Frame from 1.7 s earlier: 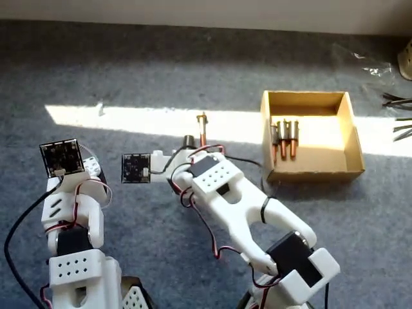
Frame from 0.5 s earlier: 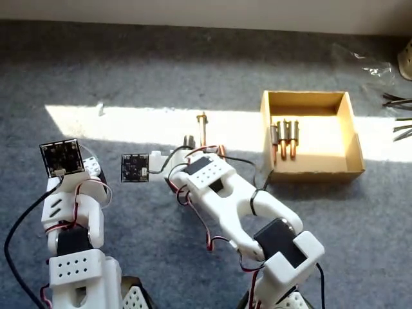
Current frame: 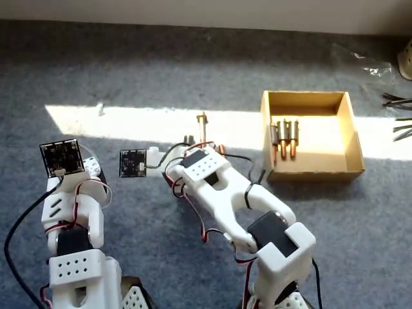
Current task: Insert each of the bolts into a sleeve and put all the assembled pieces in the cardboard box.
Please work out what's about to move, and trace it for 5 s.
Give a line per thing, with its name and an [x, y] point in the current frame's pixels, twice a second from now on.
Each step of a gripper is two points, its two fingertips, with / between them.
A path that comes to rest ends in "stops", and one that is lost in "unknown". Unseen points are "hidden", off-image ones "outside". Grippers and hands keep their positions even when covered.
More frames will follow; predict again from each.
left gripper: [70, 144]/[75, 143] [70, 144]/[75, 143] [70, 144]/[75, 143] [70, 144]/[75, 143] [70, 144]/[75, 143] [70, 144]/[75, 143] [74, 142]/[79, 142] [89, 139]/[93, 139] [112, 140]/[115, 141] [125, 143]/[128, 144] [143, 141]/[147, 142]
right gripper: [200, 188]/[202, 175] [200, 187]/[203, 176] [200, 183]/[205, 172] [200, 175]/[208, 167] [205, 168]/[214, 161] [214, 160]/[225, 154] [223, 149]/[235, 145] [235, 139]/[247, 134] [240, 147]/[252, 142] [235, 166]/[248, 162] [232, 177]/[246, 172]

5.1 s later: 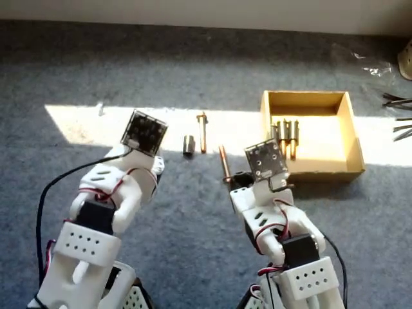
dark metal sleeve: [243, 180] [236, 183] [235, 185] [238, 185] [240, 184] stops
left gripper: [148, 140]/[153, 141] [171, 131]/[177, 133] [187, 120]/[199, 123] [192, 123]/[206, 125] [196, 125]/[212, 127] [190, 123]/[208, 124] [178, 118]/[197, 119] [191, 126]/[209, 127] [197, 131]/[212, 132] [200, 128]/[210, 129] [201, 123]/[209, 125]

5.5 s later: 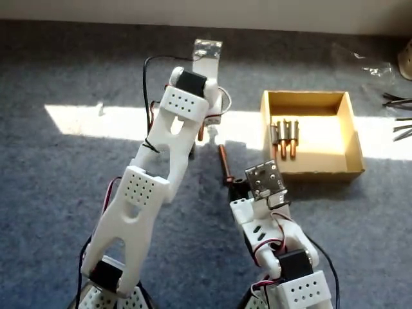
copper bolt: [203, 121] [181, 136] [165, 152] [160, 164] [160, 165] [160, 164] [159, 161] [159, 158] [159, 151] [162, 136] [165, 122]
dark metal sleeve: [241, 186] [241, 186] [240, 187] [238, 187] [238, 187] [237, 188] [234, 190] [231, 191] [224, 190] [210, 183] [197, 179]
left gripper: [200, 115]/[207, 116] [179, 129]/[186, 131] [163, 145]/[171, 147] [158, 156]/[166, 158] [157, 155]/[166, 157] [157, 150]/[168, 152] [157, 147]/[167, 149] [157, 145]/[165, 147] [158, 137]/[166, 139] [162, 122]/[170, 124] [162, 111]/[172, 114]
right gripper: [232, 183]/[245, 180] [231, 183]/[245, 180] [230, 184]/[244, 180] [229, 185]/[243, 181] [229, 185]/[243, 181] [228, 186]/[241, 182] [225, 188]/[238, 183] [222, 191]/[235, 185] [214, 189]/[227, 183] [200, 181]/[213, 174] [186, 176]/[199, 168]

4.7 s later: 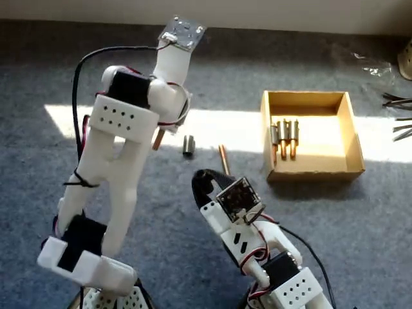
copper bolt: [163, 130] [166, 117] [161, 113] [154, 116] [157, 119] [180, 136] [179, 141] [177, 141] [182, 148] [185, 152] [202, 158]
dark metal sleeve: [205, 181] [191, 178] [186, 174] [185, 171] [185, 171] [185, 171] [186, 172] [187, 171] [189, 168] [189, 165] [206, 168]
left gripper: [164, 116]/[172, 118] [161, 107]/[172, 111] [153, 106]/[165, 105] [144, 110]/[158, 106] [145, 111]/[159, 106] [169, 128]/[185, 127] [168, 131]/[184, 130] [166, 132]/[182, 130] [173, 139]/[188, 138] [176, 143]/[192, 140] [163, 140]/[176, 138]
right gripper: [194, 178]/[207, 171] [181, 176]/[194, 167] [176, 172]/[190, 163] [176, 169]/[190, 160] [176, 168]/[191, 159] [176, 168]/[191, 159] [176, 169]/[191, 160] [177, 168]/[192, 160] [180, 169]/[197, 159] [181, 168]/[197, 156] [197, 168]/[213, 159]

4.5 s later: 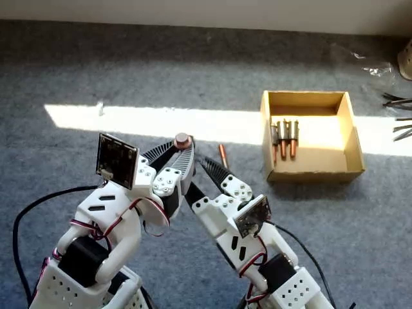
copper bolt: [185, 152] [202, 158] [220, 164] [243, 165] [287, 144] [305, 137] [309, 140] [311, 140] [306, 141] hidden hidden
dark metal sleeve: [189, 165] [206, 168] [222, 170] [244, 167] [287, 145] [305, 131] [309, 133] [311, 133] [306, 133] hidden hidden
left gripper: [176, 143]/[192, 140] [163, 140]/[176, 138] [149, 138]/[161, 137] [139, 136]/[148, 136] [142, 139]/[147, 139] [142, 139]/[146, 139] [142, 139]/[147, 138] [142, 138]/[147, 138] [142, 138]/[147, 138] [139, 138]/[143, 138] [135, 137]/[138, 136]
right gripper: [181, 168]/[197, 156] [197, 168]/[213, 159] [214, 169]/[229, 162] [236, 165]/[250, 161] [281, 144]/[294, 142] [299, 131]/[311, 132] [303, 133]/[315, 134] [303, 133]/[318, 134] [306, 131]/[324, 131] [280, 130]/[297, 128] [245, 129]/[262, 124]

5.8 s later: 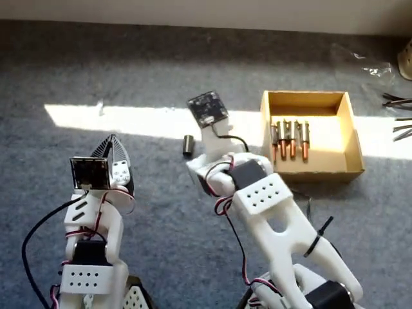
dark metal sleeve: [189, 145] hidden [189, 145] [189, 145] hidden hidden hidden hidden hidden hidden [186, 180]
left gripper: [111, 135]/[115, 135] [71, 139]/[75, 138] [67, 140]/[71, 140] stops
right gripper: [197, 150]/[213, 144] [183, 144]/[200, 139] [175, 140]/[192, 135] [174, 139]/[192, 136] [177, 146]/[195, 143] [181, 147]/[196, 145] [182, 149]/[195, 146] [181, 151]/[193, 148] [182, 157]/[193, 154] [181, 171]/[193, 167] [180, 183]/[191, 178]

